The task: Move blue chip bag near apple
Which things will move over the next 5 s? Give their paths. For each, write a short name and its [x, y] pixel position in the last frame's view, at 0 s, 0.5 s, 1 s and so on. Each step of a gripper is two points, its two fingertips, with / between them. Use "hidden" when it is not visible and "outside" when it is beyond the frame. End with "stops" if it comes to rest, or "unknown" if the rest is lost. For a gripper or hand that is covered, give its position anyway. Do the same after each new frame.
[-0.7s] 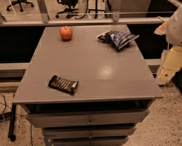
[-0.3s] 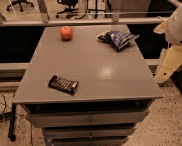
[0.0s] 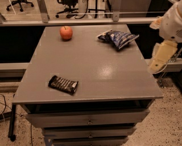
blue chip bag: [118, 39] [118, 39] [118, 39] [118, 39] [118, 39] [118, 37] [117, 34] [117, 34] [112, 33] [104, 31] [93, 30]
robot gripper: [150, 71]/[150, 26] [135, 57]/[141, 21] [121, 50]/[133, 23] [112, 46]/[125, 27] [109, 44]/[120, 29] [111, 37]/[117, 28] [112, 31]/[115, 26] [112, 30]/[114, 26] [109, 29]/[111, 24] [102, 27]/[104, 22] [91, 26]/[94, 21]

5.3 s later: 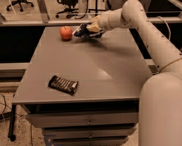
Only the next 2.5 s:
blue chip bag: [89, 31] [86, 32] stops
robot gripper: [87, 28]/[89, 22] [84, 29]/[86, 23] [84, 30]/[85, 24] [84, 38]/[89, 17] [90, 41]/[98, 13] [109, 37]/[123, 11]

